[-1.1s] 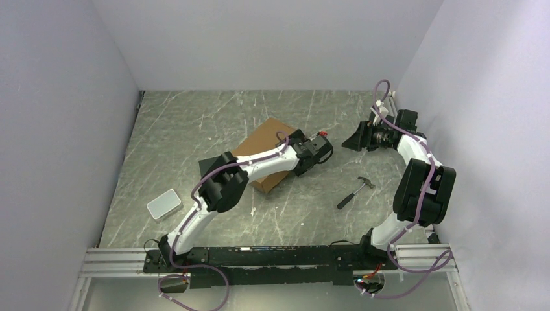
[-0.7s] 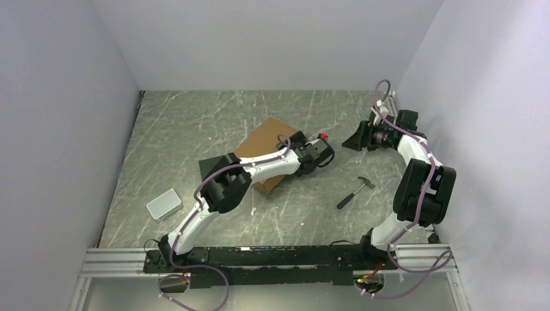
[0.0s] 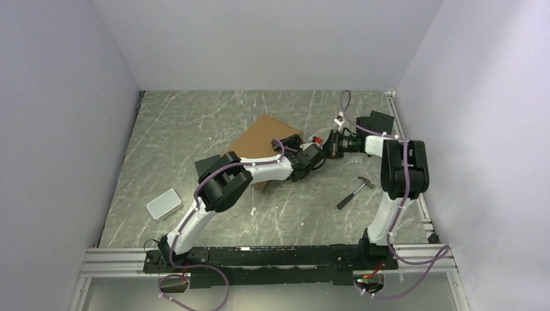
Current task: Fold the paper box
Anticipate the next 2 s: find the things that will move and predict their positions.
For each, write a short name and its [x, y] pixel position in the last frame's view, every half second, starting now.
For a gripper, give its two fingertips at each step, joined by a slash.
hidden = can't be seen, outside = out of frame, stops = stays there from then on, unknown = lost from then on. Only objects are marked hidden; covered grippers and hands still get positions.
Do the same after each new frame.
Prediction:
robot's left gripper: [273, 144]/[282, 157] [273, 143]/[282, 157] [271, 142]/[283, 159] [277, 151]/[291, 169] [247, 145]/[267, 155]
robot's right gripper: [314, 155]/[315, 155] [300, 146]/[301, 146] [294, 145]/[294, 145] [293, 146]/[294, 146] [299, 145]/[300, 145]

